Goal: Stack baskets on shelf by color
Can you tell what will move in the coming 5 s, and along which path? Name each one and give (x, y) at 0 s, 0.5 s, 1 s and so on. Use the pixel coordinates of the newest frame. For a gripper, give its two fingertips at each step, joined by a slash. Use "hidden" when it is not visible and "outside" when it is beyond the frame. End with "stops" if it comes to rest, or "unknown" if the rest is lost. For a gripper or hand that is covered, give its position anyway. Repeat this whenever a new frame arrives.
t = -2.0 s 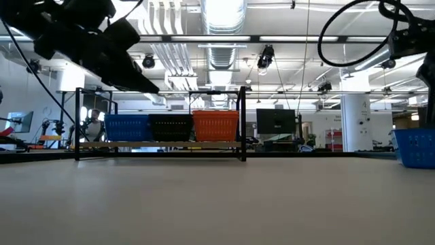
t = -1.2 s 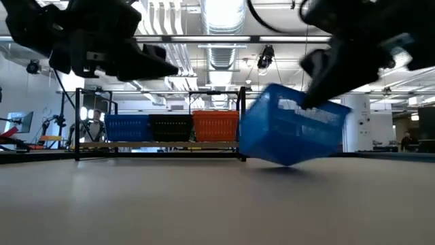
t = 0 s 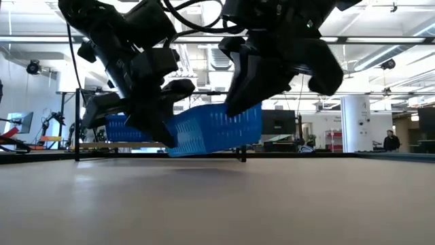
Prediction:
blue plastic basket: (212, 129) (194, 129) (161, 48) (149, 68) (136, 87) (127, 105) (127, 119) (128, 125) stops
robot's left gripper: (179, 144)/(176, 145) (163, 141)/(163, 141) (155, 59)/(155, 59) (147, 64)/(147, 64) (149, 89)/(149, 89) (138, 100)/(139, 100) (145, 99)/(152, 99) (163, 77)/(169, 73) (206, 47)/(208, 35) (180, 59)/(183, 48) (156, 59)/(158, 50)
robot's right gripper: (231, 113)/(229, 112) (229, 86)/(227, 83) (285, 58)/(285, 57) (290, 72)/(290, 70) (315, 107)/(315, 104) (316, 107)/(316, 105) (316, 107)/(316, 105) (317, 110)/(318, 108) (329, 134)/(329, 132) (297, 101)/(297, 101) (324, 73)/(324, 73)

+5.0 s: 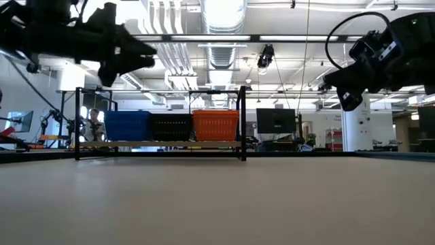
robot's left gripper: (156, 59)/(158, 50) (126, 70)/(126, 70) (119, 75)/(119, 75) (117, 69)/(117, 69) (116, 73)/(116, 73) (115, 76)/(115, 76) (116, 78)/(116, 78) (110, 67)/(110, 67) (109, 62)/(109, 62) (108, 65)/(108, 65) (109, 66)/(109, 66)
robot's right gripper: (324, 73)/(324, 73) (332, 71)/(332, 71) (325, 74)/(325, 74) (329, 72)/(329, 72) (352, 64)/(352, 64) (346, 64)/(346, 64) stops

